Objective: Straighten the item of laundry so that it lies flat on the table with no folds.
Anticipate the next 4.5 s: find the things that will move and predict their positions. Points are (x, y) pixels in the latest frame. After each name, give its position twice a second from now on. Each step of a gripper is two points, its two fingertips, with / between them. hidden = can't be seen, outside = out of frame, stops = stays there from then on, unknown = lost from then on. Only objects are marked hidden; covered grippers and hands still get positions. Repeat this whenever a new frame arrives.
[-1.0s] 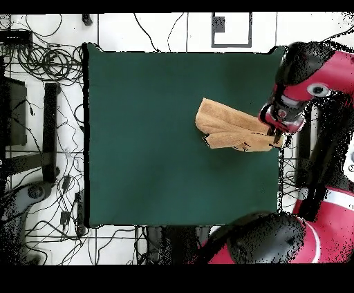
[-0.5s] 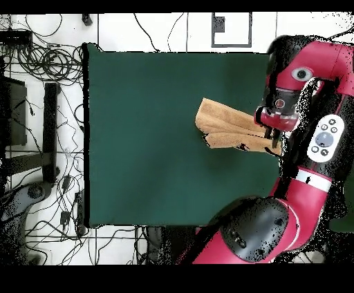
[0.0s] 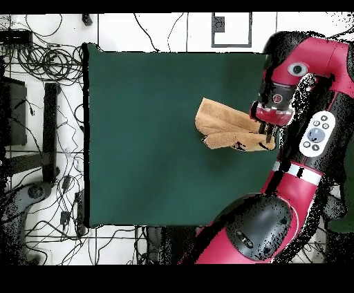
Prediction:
tan towel: (232, 127) (231, 127) (231, 130) (231, 132) (231, 135) (231, 139) (231, 141) (231, 145) (231, 148) (231, 156)
gripper: (263, 141)/(263, 141) (249, 138)/(249, 138) (242, 145)/(242, 145) (241, 151)/(241, 151) (242, 160)/(242, 160) (244, 168)/(244, 168) (246, 182)/(246, 182) (246, 195)/(246, 195) (234, 201)/(234, 201) (239, 210)/(239, 210)

